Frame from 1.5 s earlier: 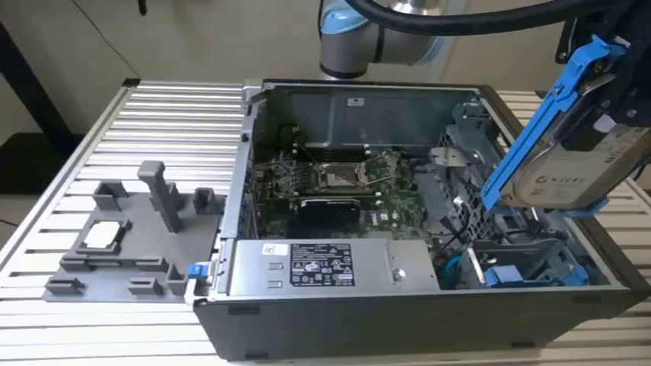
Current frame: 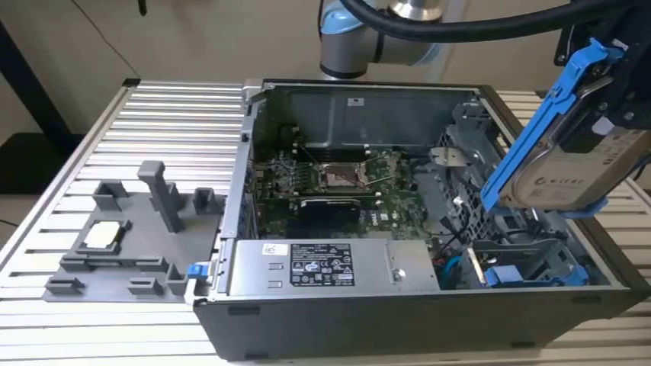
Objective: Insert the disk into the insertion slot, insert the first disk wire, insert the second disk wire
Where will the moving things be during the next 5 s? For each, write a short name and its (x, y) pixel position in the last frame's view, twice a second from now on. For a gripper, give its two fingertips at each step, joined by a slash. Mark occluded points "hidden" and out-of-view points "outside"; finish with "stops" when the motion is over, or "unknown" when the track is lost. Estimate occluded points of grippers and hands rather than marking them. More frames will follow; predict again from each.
hard disk in blue caddy: (586, 138) (584, 142) (582, 146) (579, 150) (577, 155) (573, 160) (569, 166) (565, 172) (561, 179) (558, 185) (557, 190)
gripper: (556, 131)/(572, 150) (553, 137)/(569, 155) (554, 141)/(570, 159) (555, 141)/(570, 160) (553, 144)/(568, 162) (550, 149)/(565, 168) (547, 155)/(562, 173) (544, 162)/(558, 180) (542, 168)/(556, 187) (540, 175)/(554, 194) (538, 180)/(552, 199)

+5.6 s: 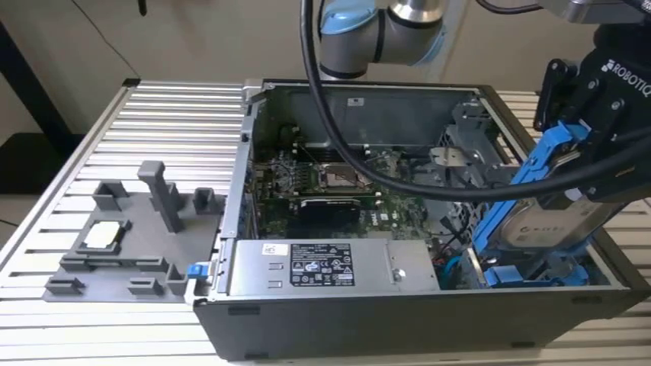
hard disk in blue caddy: (554, 196) (555, 199) (556, 203) (557, 206) (557, 209) (554, 210) (552, 211) (550, 213) (548, 216) (547, 218) (545, 222)
gripper: (538, 186)/(552, 205) (539, 190)/(552, 209) (542, 193)/(556, 212) (545, 195)/(559, 214) (545, 196)/(559, 215) (542, 196)/(555, 215) (538, 196)/(551, 215) (535, 199)/(548, 218) (535, 201)/(547, 220) (534, 204)/(546, 223) (532, 208)/(544, 227)

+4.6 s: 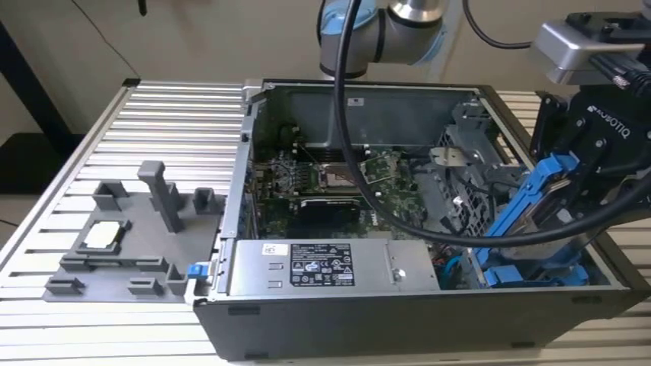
hard disk in blue caddy: (547, 219) (545, 223) (542, 227) (541, 231) (539, 235) (534, 242) (515, 267) (508, 277) stops
gripper: (534, 205)/(546, 223) (531, 209)/(543, 227) (529, 213)/(541, 231) (527, 217)/(538, 235) (524, 220)/(536, 238) (524, 221)/(535, 239) (522, 220)/(535, 242) (522, 218)/(537, 242) (530, 208)/(546, 233) (535, 203)/(551, 227) (546, 199)/(563, 223)

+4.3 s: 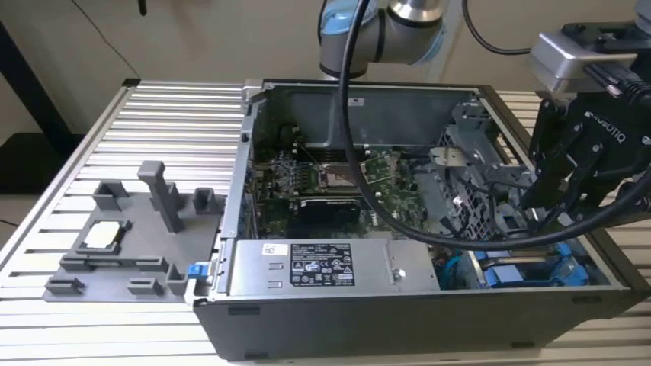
gripper: (532, 204)/(548, 228) (542, 201)/(558, 225) (553, 195)/(570, 218) (555, 190)/(573, 212) (550, 185)/(568, 206) (546, 186)/(564, 206) (544, 187)/(562, 207) (545, 188)/(563, 209) (549, 195)/(562, 209) (551, 198)/(560, 207) (553, 200)/(559, 206)

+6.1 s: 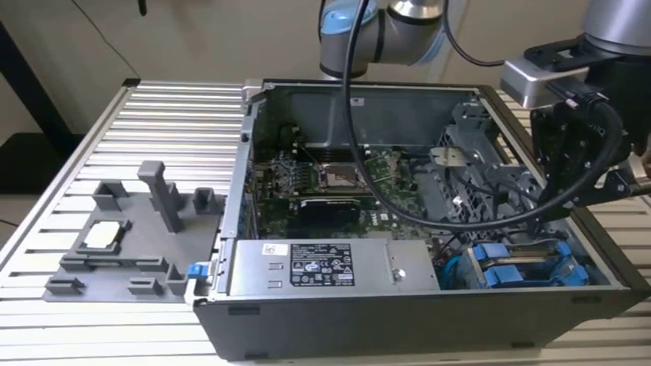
gripper: (549, 206)/(554, 212) (550, 212)/(556, 218) (552, 217)/(557, 224) (551, 220)/(557, 227) (553, 221)/(559, 228) (557, 221)/(563, 227) (562, 221)/(568, 228) (560, 220)/(566, 227) (552, 218)/(558, 225) (543, 218)/(548, 225) (541, 219)/(546, 225)

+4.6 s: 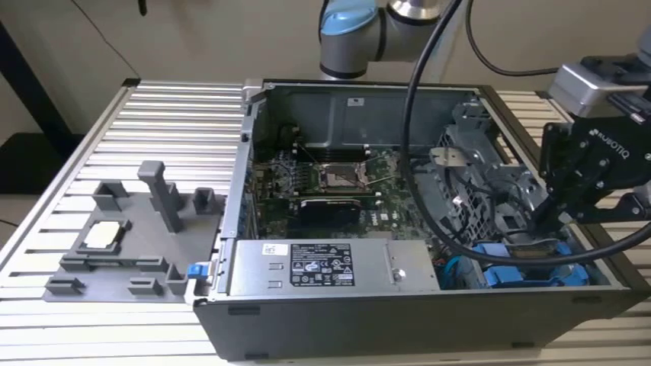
gripper: (542, 219)/(547, 225) (541, 219)/(546, 225) (536, 212)/(541, 219) (535, 218)/(540, 225) (541, 223)/(546, 230) (549, 226)/(553, 233) (549, 225)/(553, 232) (548, 225)/(553, 232) (547, 225)/(552, 232) (548, 227)/(552, 235) (548, 230)/(552, 238)

